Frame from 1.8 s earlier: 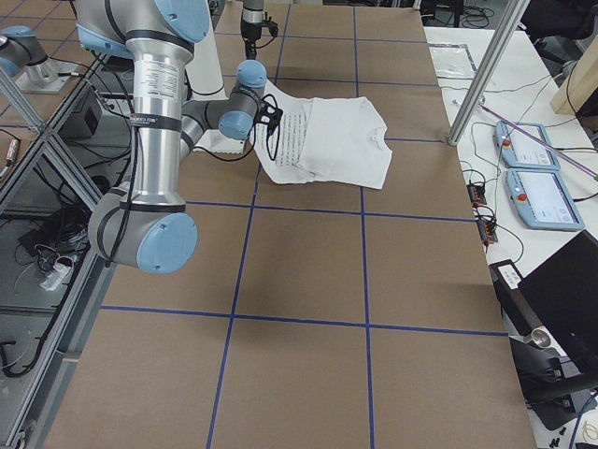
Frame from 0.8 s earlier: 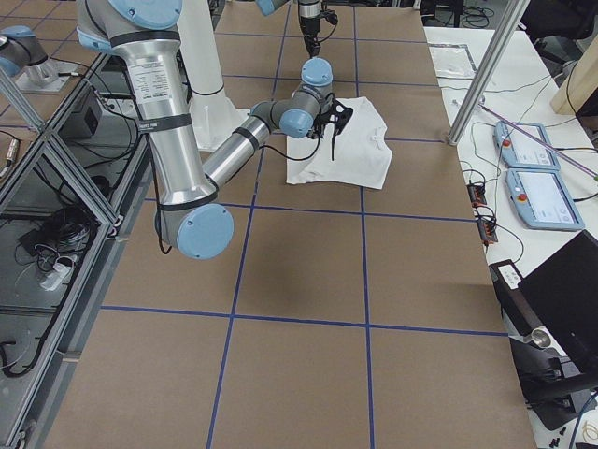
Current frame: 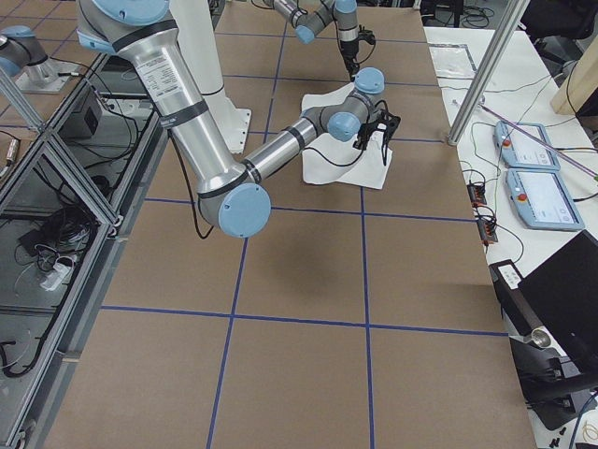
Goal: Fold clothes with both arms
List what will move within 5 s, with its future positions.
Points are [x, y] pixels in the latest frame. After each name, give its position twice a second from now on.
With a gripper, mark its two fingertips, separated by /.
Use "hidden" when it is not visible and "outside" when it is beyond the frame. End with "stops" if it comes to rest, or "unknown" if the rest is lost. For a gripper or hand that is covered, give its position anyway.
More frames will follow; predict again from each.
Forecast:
robot's left gripper: [352, 82]/[352, 82] [358, 85]/[358, 86] [363, 88]/[363, 89] [364, 89]/[364, 90] [365, 90]/[365, 91] [363, 86]/[369, 92] [363, 82]/[370, 89] [362, 77]/[369, 84] stops
robot's right gripper: [363, 148]/[363, 148] [376, 153]/[376, 153] [381, 153]/[380, 154] [381, 154]/[380, 155] [379, 154]/[379, 155] [381, 151]/[376, 162] [363, 151]/[355, 170] [330, 163]/[322, 181] [320, 168]/[314, 184] [314, 171]/[310, 182] [314, 176]/[312, 180]

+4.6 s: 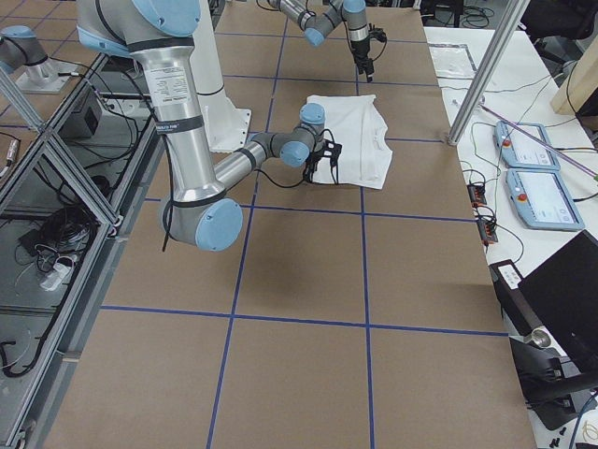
white printed T-shirt: [348, 141] [341, 149] [335, 156] [323, 163] [304, 170] [286, 176] [277, 180] stops
robot's left gripper: [361, 76]/[368, 83] [361, 76]/[368, 83] [361, 75]/[368, 82] [361, 74]/[369, 81] [361, 74]/[369, 80] [360, 74]/[367, 81] [344, 86]/[350, 93] [306, 105]/[313, 112] [282, 117]/[288, 125] [285, 122]/[291, 129] [285, 123]/[291, 130]
robot's right gripper: [314, 171]/[309, 182] [314, 178]/[313, 179] [305, 188]/[305, 188] [267, 192]/[267, 193] [217, 187]/[217, 187] [208, 171]/[204, 181] [255, 151]/[248, 171] [308, 139]/[299, 160] [321, 138]/[311, 160] stops

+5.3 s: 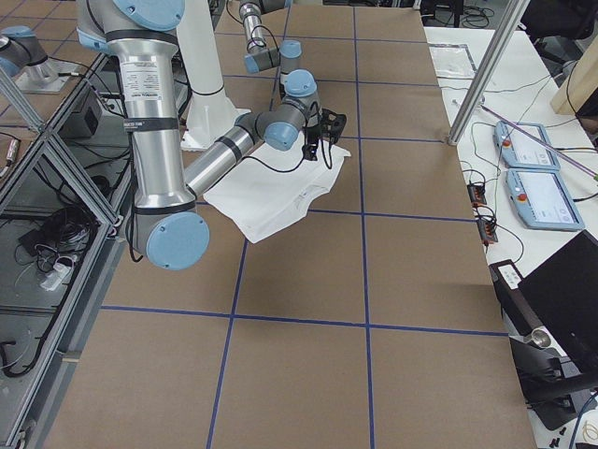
white printed T-shirt: [277, 180] [277, 180] [283, 175] [293, 169] [313, 157] [333, 146] [345, 140] stops
robot's left gripper: [286, 125]/[290, 131] [286, 128]/[289, 131] [292, 127]/[292, 128] [317, 117]/[317, 117] [344, 106]/[344, 106] [363, 101]/[363, 101] [386, 106]/[386, 106] [397, 109]/[397, 109] [402, 94]/[407, 102] [395, 81]/[397, 89] [375, 72]/[376, 78]
robot's right gripper: [325, 138]/[315, 159] [326, 138]/[316, 160] [329, 139]/[319, 160] [332, 137]/[322, 158] [337, 132]/[328, 153] [337, 132]/[328, 153] [337, 132]/[327, 153] [337, 133]/[327, 154] [339, 133]/[331, 154] [340, 130]/[333, 149] [350, 134]/[345, 150]

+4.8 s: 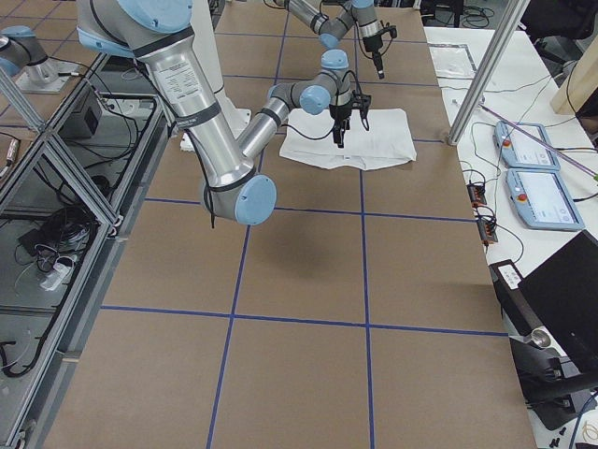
robot's left gripper: [380, 75]/[381, 80] [370, 70]/[371, 74] [369, 70]/[369, 74] stops
robot's right gripper: [346, 131]/[341, 148] [358, 137]/[355, 151] [359, 136]/[357, 149] [361, 140]/[360, 152] [367, 142]/[367, 152] [369, 143]/[370, 153] [370, 147]/[371, 157] [369, 151]/[371, 161] [374, 159]/[377, 168] [374, 165]/[377, 176] [369, 158]/[373, 170]

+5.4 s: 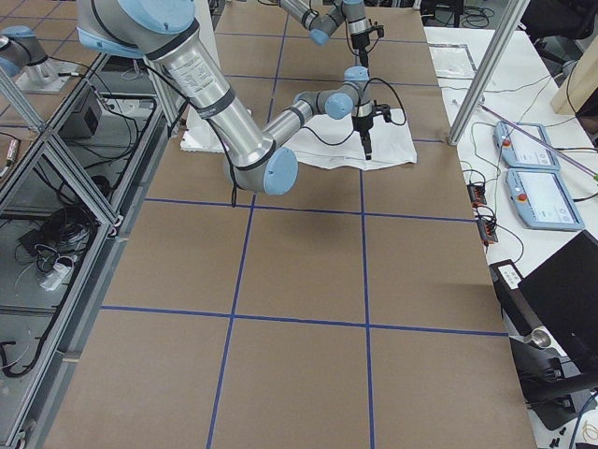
robot's right gripper: [366, 148]/[369, 160] [354, 143]/[357, 155] [350, 147]/[353, 158] [348, 151]/[350, 162] [341, 155]/[344, 166] [337, 159]/[339, 170] [335, 148]/[338, 160] [333, 145]/[336, 156] [329, 149]/[333, 160] [328, 151]/[332, 162] [327, 158]/[330, 169]

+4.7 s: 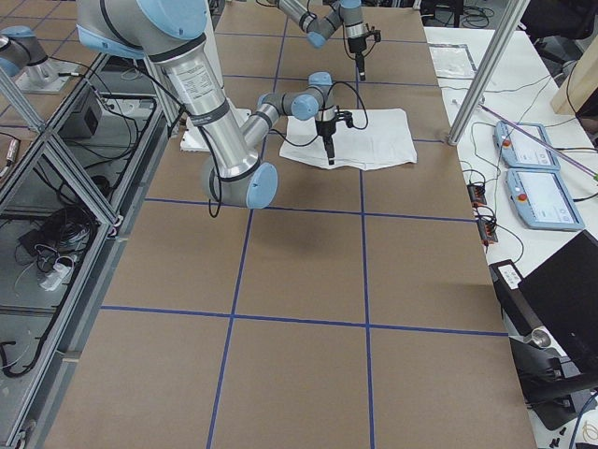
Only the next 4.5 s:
robot's left gripper: [361, 77]/[362, 82] [361, 78]/[361, 83] [361, 78]/[361, 83] [358, 79]/[359, 83] [325, 88]/[329, 92] [292, 100]/[299, 106] [286, 105]/[293, 112] [288, 107]/[294, 114] [289, 109]/[295, 115] [292, 111]/[297, 117]
robot's right gripper: [328, 154]/[331, 165] [325, 161]/[328, 173] [321, 161]/[324, 174] [318, 149]/[321, 163] [310, 132]/[311, 148] [307, 123]/[306, 140] stops

